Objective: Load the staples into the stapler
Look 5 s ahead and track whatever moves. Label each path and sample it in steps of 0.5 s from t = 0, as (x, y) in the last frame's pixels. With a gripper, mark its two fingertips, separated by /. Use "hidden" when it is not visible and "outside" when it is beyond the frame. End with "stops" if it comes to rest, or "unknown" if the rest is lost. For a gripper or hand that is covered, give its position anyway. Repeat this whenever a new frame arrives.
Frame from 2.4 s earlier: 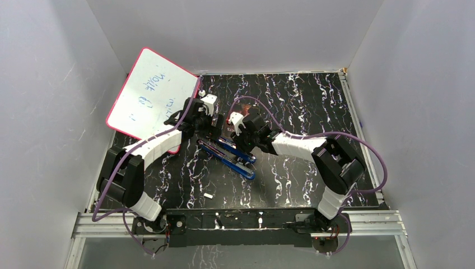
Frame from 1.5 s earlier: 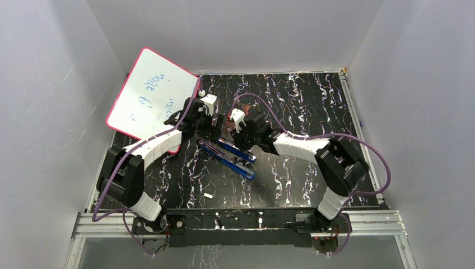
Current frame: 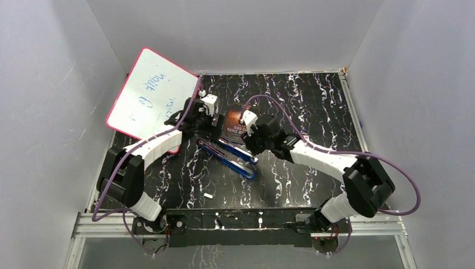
silver staple strip: (208, 195) (208, 195) (208, 195) (208, 195) (208, 195) (208, 195) (208, 195) (208, 193) (210, 188) (227, 156) (249, 144)
robot's right gripper: (247, 147)/(252, 142) (224, 170)/(228, 162) (213, 200)/(216, 191) (213, 200)/(217, 189) (210, 203)/(214, 192) (209, 202)/(213, 191) (208, 199)/(211, 191) (210, 194)/(211, 192) (210, 196)/(210, 194) (244, 145)/(245, 143) (246, 148)/(248, 146)

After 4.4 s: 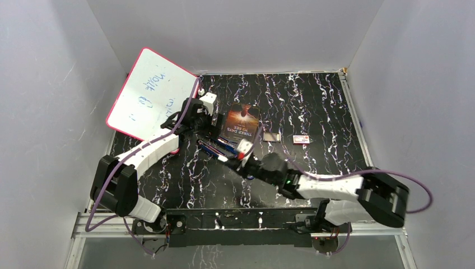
silver staple strip: (223, 158) (249, 145) (247, 146) (244, 147) stops
robot's right gripper: (225, 160)/(226, 159) (251, 146)/(252, 145) (242, 150)/(243, 149) stops

